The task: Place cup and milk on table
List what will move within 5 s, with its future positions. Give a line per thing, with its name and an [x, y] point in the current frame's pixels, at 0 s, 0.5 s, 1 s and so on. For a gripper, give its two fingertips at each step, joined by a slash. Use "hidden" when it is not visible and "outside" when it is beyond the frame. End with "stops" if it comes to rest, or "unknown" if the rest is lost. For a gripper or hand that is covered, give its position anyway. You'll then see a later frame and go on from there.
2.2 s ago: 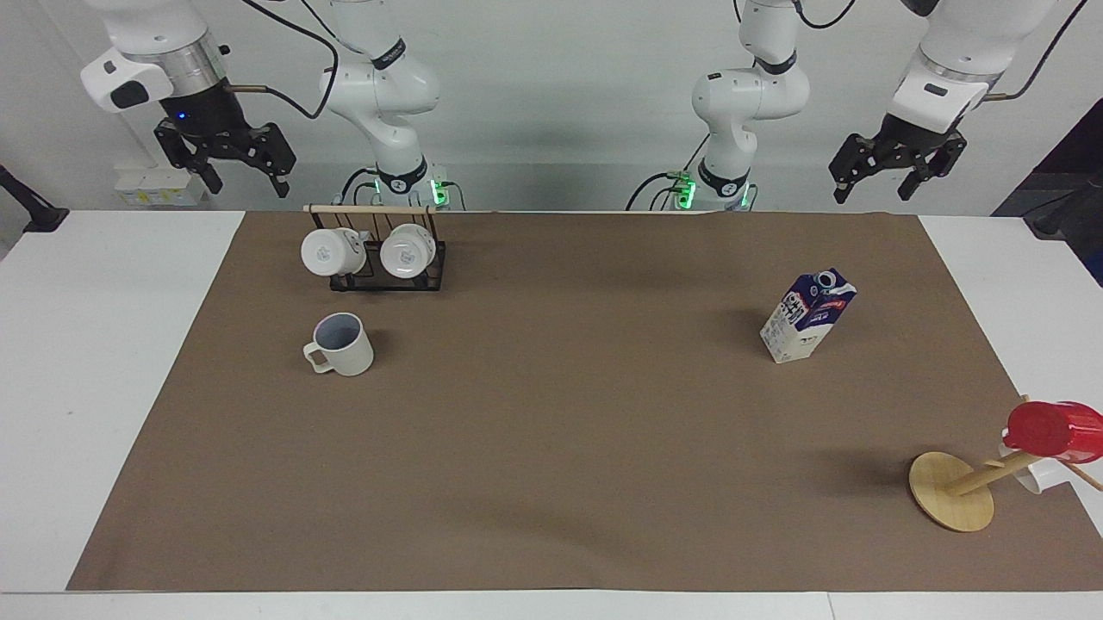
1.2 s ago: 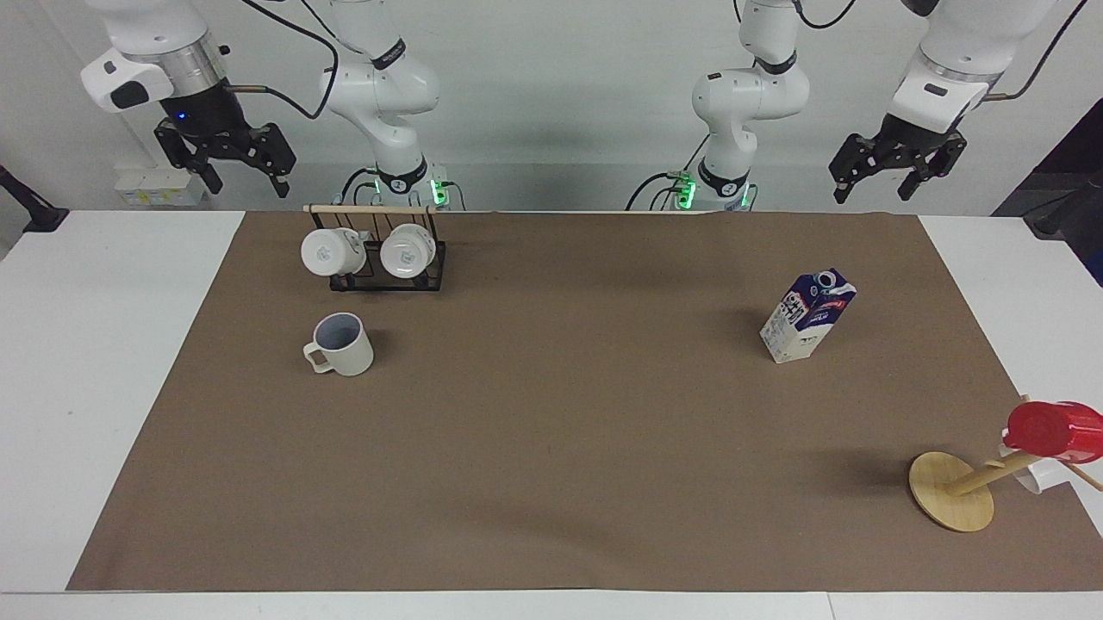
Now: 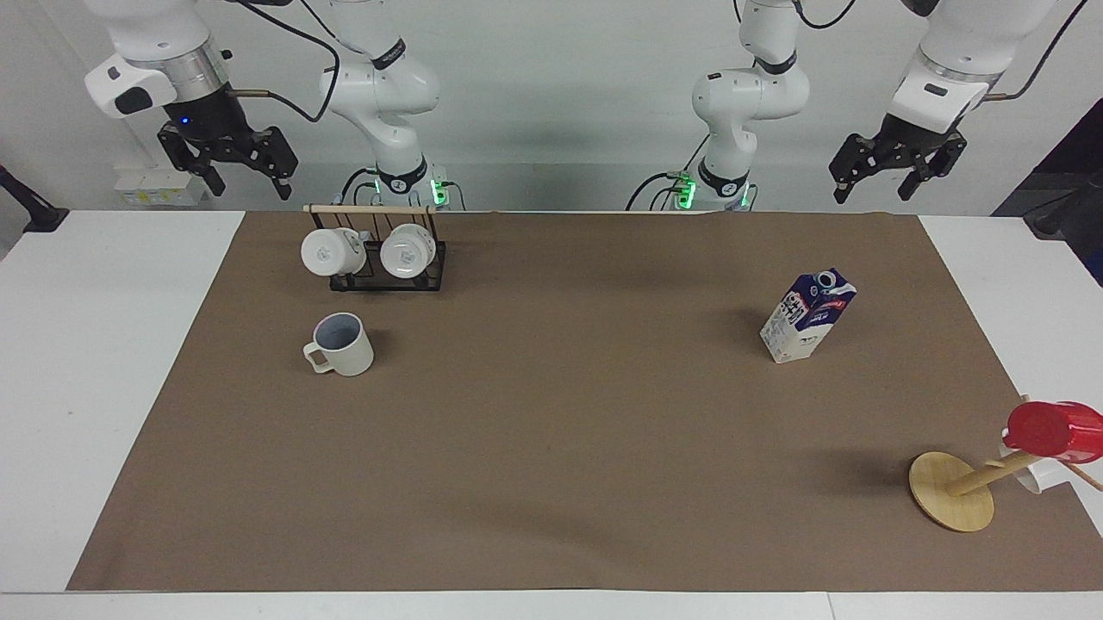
white mug: [341, 344] [341, 344] [341, 344] [341, 344] [341, 344] [341, 344] [341, 347] [348, 349] [393, 343] [473, 331] [527, 332]
robot's left gripper: [843, 199]/[903, 195] [843, 199]/[903, 195] [843, 199]/[903, 195] [843, 199]/[903, 195] [843, 199]/[903, 195] [843, 199]/[903, 195] [843, 199]/[903, 196] [843, 199]/[903, 195] [843, 199]/[903, 195] [842, 199]/[902, 195] [820, 203]/[879, 199]
robot's right gripper: [222, 192]/[284, 195] [230, 201]/[292, 204] [275, 249]/[334, 249] [316, 312]/[369, 312] [340, 338]/[388, 338] [340, 343]/[388, 344] [355, 347]/[376, 347] [366, 352]/[368, 352] [417, 342]/[419, 342] [498, 329]/[500, 329] [554, 333]/[556, 334]

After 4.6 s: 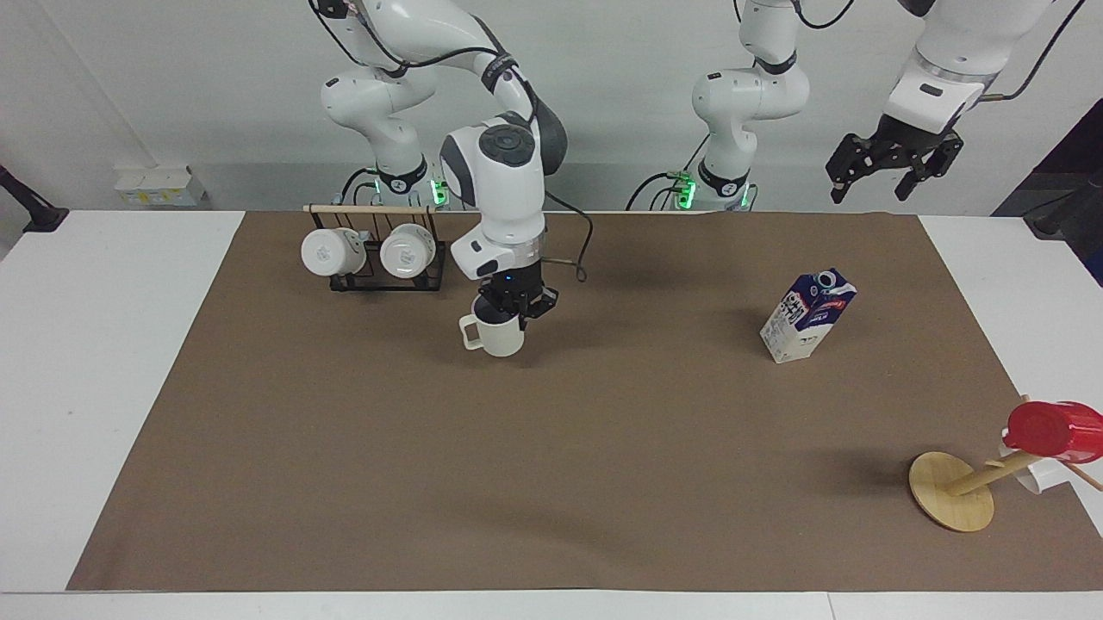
white mug: [495, 327] [539, 334] [543, 336] stops
blue and white milk carton: [807, 315] [807, 315] [807, 315] [807, 315] [807, 315] [807, 315] [807, 315] [807, 315] [796, 313] [751, 305] [672, 301]
robot's left gripper: [840, 199]/[899, 196] [813, 207]/[871, 202] [781, 228]/[837, 222] [764, 255]/[816, 247] [799, 271]/[848, 263] [802, 283]/[850, 277] [801, 287]/[849, 281] [811, 291]/[841, 289] [815, 289]/[842, 287] [750, 276]/[775, 274] [674, 266]/[698, 264]
robot's right gripper: [519, 328]/[521, 328] [561, 336]/[563, 337] [565, 339]/[567, 339] [568, 342]/[570, 342] [562, 341]/[575, 344] [525, 315]/[574, 324] [452, 296]/[506, 303] [372, 262]/[429, 268] [302, 246]/[360, 253] [269, 245]/[324, 254] [235, 212]/[294, 220]

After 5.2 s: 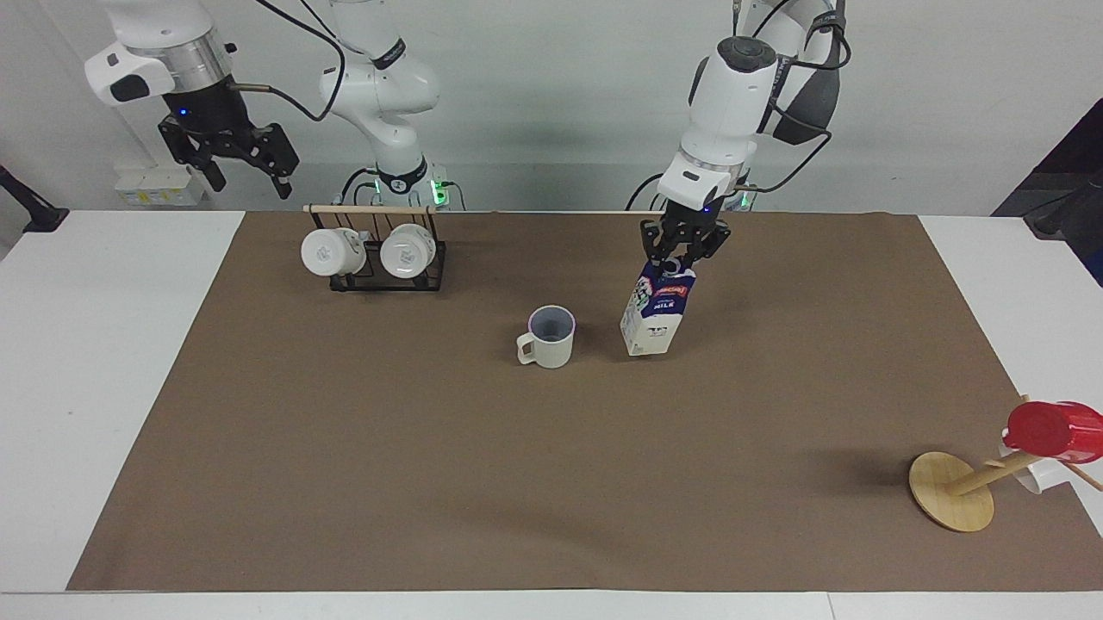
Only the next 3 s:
blue and white milk carton: [657, 310] [638, 312] [626, 313] stops
robot's left gripper: [658, 277]/[682, 276] [639, 280]/[663, 279] [624, 285]/[647, 282] [612, 289]/[637, 286] [603, 280]/[652, 275] [658, 223]/[711, 217] [782, 191]/[841, 189]

